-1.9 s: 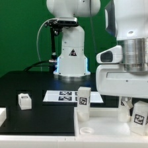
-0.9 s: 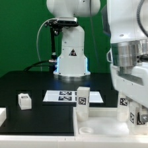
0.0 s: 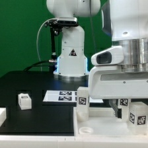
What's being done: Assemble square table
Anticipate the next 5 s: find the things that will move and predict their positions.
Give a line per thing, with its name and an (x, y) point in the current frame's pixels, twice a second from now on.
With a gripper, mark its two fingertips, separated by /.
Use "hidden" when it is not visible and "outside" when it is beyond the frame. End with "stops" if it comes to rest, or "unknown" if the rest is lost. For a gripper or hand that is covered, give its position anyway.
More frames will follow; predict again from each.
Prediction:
gripper: (123, 117)/outside (130, 117)/(147, 117) (132, 116)/(145, 118) (136, 115)/(142, 119) (137, 115)/(140, 119) (138, 115)/(139, 119) (126, 105)/(129, 114) (121, 98)/(124, 105) (105, 95)/(110, 101) (87, 90)/(100, 94) (69, 89)/(91, 91)

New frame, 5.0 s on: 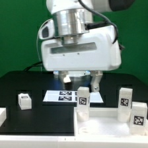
gripper: (69, 89)/(91, 91) (59, 90)/(85, 89) (38, 97)/(64, 96) (37, 98)/(62, 96) (26, 94)/(50, 94) (20, 97)/(43, 95) (15, 98)/(38, 97) (20, 97)/(41, 99) (19, 98)/(40, 99) (15, 99)/(37, 100) (21, 99)/(31, 100)

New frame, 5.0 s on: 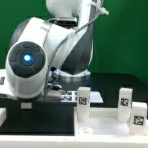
white table leg with marker tags: (27, 101) (33, 96) (43, 90) (53, 86) (62, 85) (59, 85) (71, 93) (75, 96) (78, 100) (85, 107) (89, 110)
gripper: (21, 99)/(31, 100) (25, 85)/(35, 85) (27, 85)/(37, 86) (45, 76)/(57, 77) (52, 75)/(64, 76) (56, 72)/(70, 73) (63, 77)/(76, 78) (70, 83)/(83, 84) (76, 87)/(89, 87) (78, 93)/(91, 94) (83, 97)/(96, 98)

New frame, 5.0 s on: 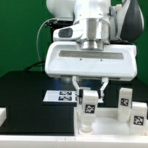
white table leg with marker tags: (89, 110) (88, 114) (88, 115) (88, 115) (88, 115) (88, 115) (88, 115) (87, 115) (86, 114) (86, 114) (88, 115)
gripper: (83, 97)/(96, 98) (81, 101)/(94, 102) (81, 103)/(94, 104) (73, 102)/(101, 104) (72, 103)/(102, 105) (77, 105)/(107, 105) (73, 106)/(103, 105) (81, 106)/(95, 107) (83, 105)/(93, 107) (86, 106)/(89, 108) (90, 105)/(95, 109)

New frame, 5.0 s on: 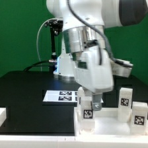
white table leg with marker tags: (88, 115) (88, 115) (88, 115) (89, 115) (90, 115) (89, 115) (88, 115) (88, 115) (86, 116) (85, 116) (87, 116)
gripper: (90, 105)/(95, 109) (79, 106)/(103, 109) (75, 105)/(105, 106) (83, 105)/(95, 107) (91, 106)/(93, 109) (90, 106)/(94, 109) (80, 104)/(104, 108) (69, 109)/(100, 109) (78, 109)/(91, 110) (79, 108)/(84, 111) (85, 108)/(85, 111)

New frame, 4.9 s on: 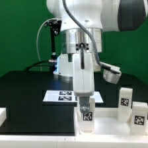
gripper: (85, 108)/(85, 111) (78, 106)/(96, 113) (76, 107)/(104, 111) (80, 107)/(105, 110) (82, 108)/(92, 111) (91, 108)/(93, 112) (92, 108)/(93, 113) (82, 107)/(102, 112) (80, 107)/(107, 111) (86, 108)/(97, 111) (86, 109)/(90, 112)

